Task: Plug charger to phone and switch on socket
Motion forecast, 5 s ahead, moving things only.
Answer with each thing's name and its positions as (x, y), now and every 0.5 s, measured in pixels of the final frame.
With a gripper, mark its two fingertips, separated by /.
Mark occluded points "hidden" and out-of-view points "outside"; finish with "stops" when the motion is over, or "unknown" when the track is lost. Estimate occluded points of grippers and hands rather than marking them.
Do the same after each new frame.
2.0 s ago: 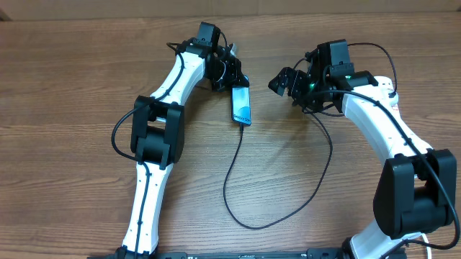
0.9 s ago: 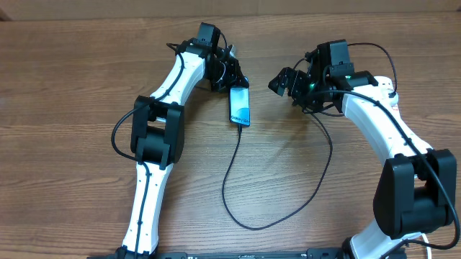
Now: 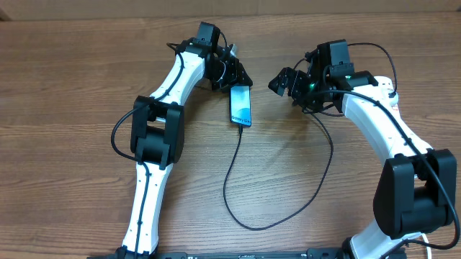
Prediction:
robot's left gripper: (244, 87)/(251, 83) (242, 88)/(257, 79) (237, 93)/(259, 80) (228, 98)/(252, 84) (226, 99)/(251, 84) (225, 99)/(250, 85) (219, 97)/(246, 86) (186, 63)/(221, 62) (169, 57)/(208, 58) stops
robot's right gripper: (272, 86)/(297, 98) (272, 86)/(297, 98) (272, 86)/(297, 99) (272, 86)/(297, 99) (272, 86)/(297, 99) (272, 86)/(297, 99) (272, 87)/(297, 99) (273, 87)/(299, 99) (273, 91)/(300, 103) (302, 79)/(332, 93) (385, 63)/(411, 86)

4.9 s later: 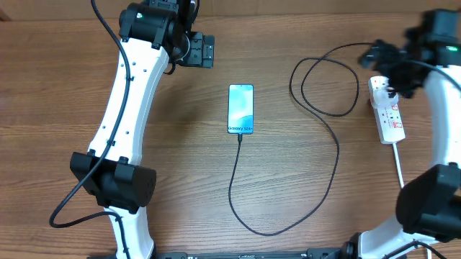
robot's right gripper: (366, 62)/(393, 83) (434, 61)/(457, 88) (415, 72)/(436, 95) (401, 74)/(421, 95) (391, 77)/(412, 97) (395, 72)/(416, 92) (405, 68)/(423, 89) (395, 77)/(418, 92) (392, 83)/(416, 98) (380, 88)/(402, 103) (377, 89)/(399, 103)

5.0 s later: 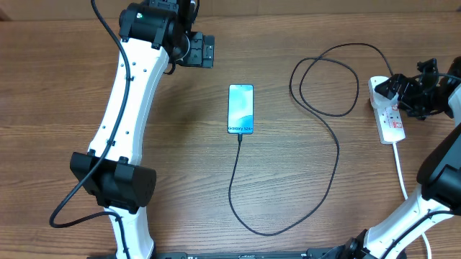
robot's right gripper: (377, 89)/(399, 103) (376, 91)/(398, 105) (372, 89)/(394, 102) (372, 89)/(395, 102) (372, 88)/(395, 102) (372, 90)/(396, 103) (372, 91)/(395, 104) (370, 92)/(393, 105) (369, 93)/(393, 107) (368, 94)/(391, 108) (372, 93)/(394, 108)

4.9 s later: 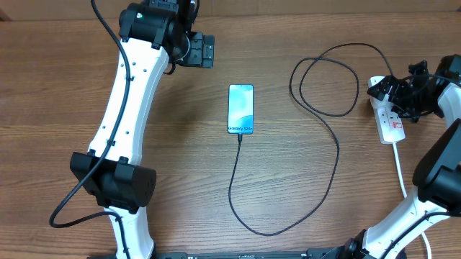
robot's left gripper: (168, 57)/(207, 58) (168, 57)/(207, 58) (168, 57)/(207, 58) (168, 57)/(207, 58) (168, 57)/(207, 58) (168, 57)/(207, 58) (168, 58)/(206, 59) (162, 49)/(202, 50) (146, 44)/(190, 44) (128, 84)/(171, 81) (107, 105)/(150, 97)
robot's right gripper: (370, 93)/(392, 108) (377, 97)/(400, 115) (391, 91)/(416, 109) (410, 85)/(441, 107) (417, 80)/(449, 102) stops

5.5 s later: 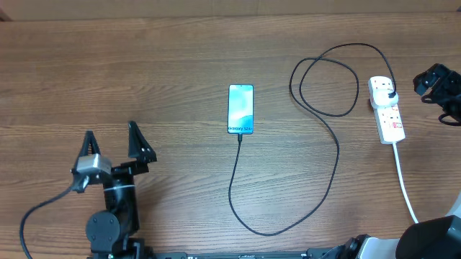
robot's left gripper: (93, 133)/(133, 123) (99, 150)/(136, 139) (118, 151)/(157, 149) (124, 151)/(163, 153) stops
robot's right gripper: (417, 80)/(449, 102) (417, 80)/(449, 102) (417, 80)/(449, 102) (417, 80)/(449, 102) (417, 80)/(449, 102) (417, 80)/(449, 102) (417, 80)/(449, 102) (417, 80)/(449, 102) (415, 41)/(458, 53) (371, 79)/(415, 81) (353, 118)/(394, 117)

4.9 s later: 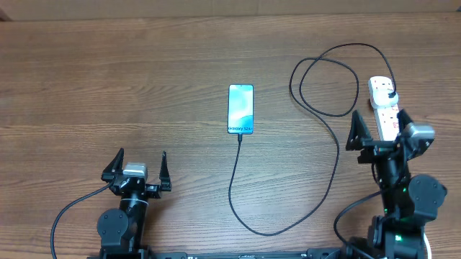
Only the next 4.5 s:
robot's right gripper: (355, 113)/(397, 112) (346, 134)/(385, 133) (345, 141)/(384, 141) (342, 143)/(380, 145) (334, 146)/(373, 142) stops

